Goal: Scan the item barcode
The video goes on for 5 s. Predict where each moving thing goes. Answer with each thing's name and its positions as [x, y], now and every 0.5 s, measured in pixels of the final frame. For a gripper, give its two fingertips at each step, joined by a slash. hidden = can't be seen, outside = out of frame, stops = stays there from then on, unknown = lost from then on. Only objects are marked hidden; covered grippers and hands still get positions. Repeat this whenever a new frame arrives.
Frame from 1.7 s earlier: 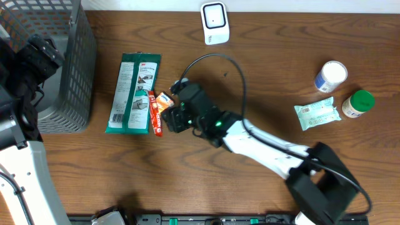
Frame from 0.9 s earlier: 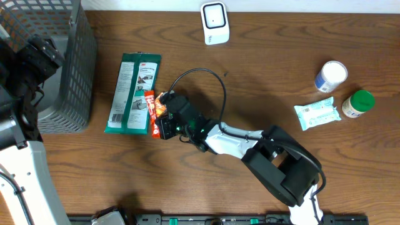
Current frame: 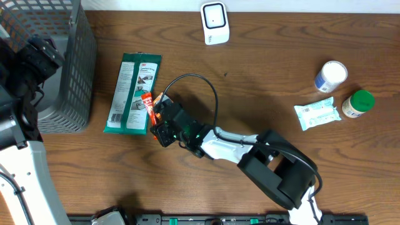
red stick sachet: [152, 116] [161, 117] [183, 92] [212, 88] [218, 88] [218, 89] [218, 89] [217, 83] [217, 76] [215, 68] [208, 58]
robot's left gripper: [24, 61]/[52, 42] [24, 61]/[52, 42] [24, 61]/[52, 42] [24, 61]/[52, 42] [17, 50]/[46, 32] [61, 64]/[83, 47] [175, 56]/[192, 52] [200, 52]/[211, 56] [200, 37]/[205, 49] [195, 38]/[199, 47] [215, 43]/[221, 53]
robot's right gripper: [151, 130]/[160, 124] [159, 125]/[160, 125] [188, 103]/[189, 102] [220, 100]/[220, 100] [221, 102]/[221, 101] [221, 102]/[221, 102] [221, 102]/[221, 102] [221, 99]/[220, 98] [220, 91]/[220, 91] [219, 79]/[219, 79] [210, 67]/[210, 67]

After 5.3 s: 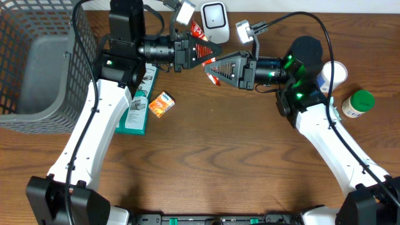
red stick sachet: [204, 52] [204, 58] [203, 69] [203, 83] [212, 107] [218, 118] [223, 116] [224, 119] [224, 119] [223, 119] [214, 121]
robot's left gripper: [220, 48]/[221, 48] [220, 47]/[220, 47] [210, 53]/[214, 52] [177, 42]/[195, 37] [145, 67]/[166, 59] [141, 74]/[162, 67] [151, 80]/[171, 76] [165, 86]/[179, 84] [165, 89]/[179, 88] [173, 100]/[186, 99] [199, 124]/[210, 126]
robot's right gripper: [206, 68]/[205, 67] [205, 78]/[206, 74] [203, 83]/[203, 83] [205, 102]/[205, 102] [212, 126]/[213, 126] [208, 121]/[218, 128] [207, 127]/[224, 138] [217, 110]/[236, 112] [231, 118]/[231, 118] [237, 114]/[239, 114] [224, 121]/[224, 121]

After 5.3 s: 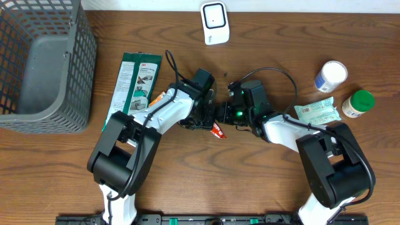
red stick sachet: [208, 122] [209, 124] [211, 127] [212, 129] [213, 131] [214, 134] [214, 136] [222, 128] [225, 123] stops
robot's left gripper: [201, 127]/[212, 128] [192, 117]/[203, 117] [184, 111]/[197, 110] [163, 102]/[176, 99] stops
robot's right gripper: [209, 113]/[210, 113] [204, 125]/[210, 126] [214, 132]/[224, 126] [222, 142]/[229, 133] [221, 139]/[226, 133] [221, 138]/[226, 131] [225, 144]/[225, 144] [233, 138]/[233, 138] [230, 130]/[239, 134] [231, 125]/[241, 129] [240, 115]/[240, 115]

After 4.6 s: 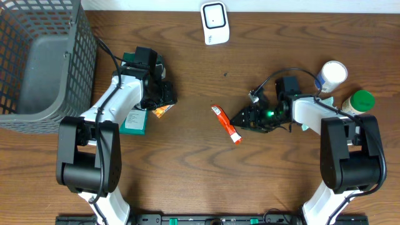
red stick sachet: [226, 124] [226, 124] [223, 126] [223, 126] [223, 126] [217, 124] [209, 122] [209, 122] [209, 122] [211, 122] [214, 121]
robot's left gripper: [163, 104]/[176, 101] [163, 104]/[176, 101] [163, 103]/[176, 100] [177, 97]/[191, 95] [213, 126]/[228, 127] [213, 130]/[226, 131] [198, 115]/[215, 119] [194, 128]/[210, 129] [202, 131]/[217, 132] [206, 134]/[218, 133] [212, 133]/[219, 131]
robot's right gripper: [231, 123]/[242, 127] [239, 115]/[239, 115] [235, 132]/[235, 132] [238, 85]/[247, 87] [259, 72]/[276, 79] [268, 74]/[291, 81] stops

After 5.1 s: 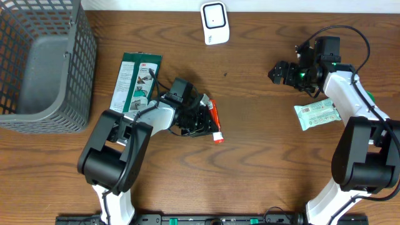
red stick sachet: [214, 121] [216, 120] [222, 118] [223, 118] [225, 117] [227, 117] [226, 109] [219, 89] [211, 70] [200, 35] [189, 23]
robot's left gripper: [213, 133]/[218, 132] [213, 128]/[224, 124] [216, 123]/[227, 119] [217, 123]/[226, 120] [219, 127]/[229, 123] [221, 127]/[231, 123] [228, 122]/[229, 122] [204, 120]/[205, 120] [195, 78]/[196, 78] [193, 29]/[194, 30] [180, 25]/[180, 26]

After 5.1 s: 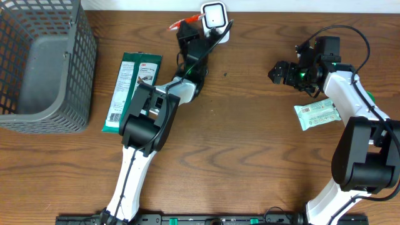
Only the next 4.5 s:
red stick sachet: [187, 21] [196, 19] [192, 21] [194, 18] [212, 4] [245, 39] [277, 89] [290, 109] stops
robot's left gripper: [183, 20]/[183, 21] [191, 17]/[191, 18] [186, 23]/[186, 23] [186, 18]/[186, 19] [201, 16]/[202, 16] [235, 57]/[236, 57] [283, 98]/[291, 100] [266, 91]/[289, 96] [157, 74]/[171, 73] [148, 94]/[161, 95]
robot's right gripper: [270, 74]/[293, 81] [270, 74]/[293, 81] [270, 74]/[293, 81] [270, 74]/[293, 81] [270, 74]/[293, 81] [271, 77]/[287, 88] [345, 61]/[367, 77] [332, 70]/[354, 83] [232, 78]/[258, 79] [212, 98]/[239, 101]

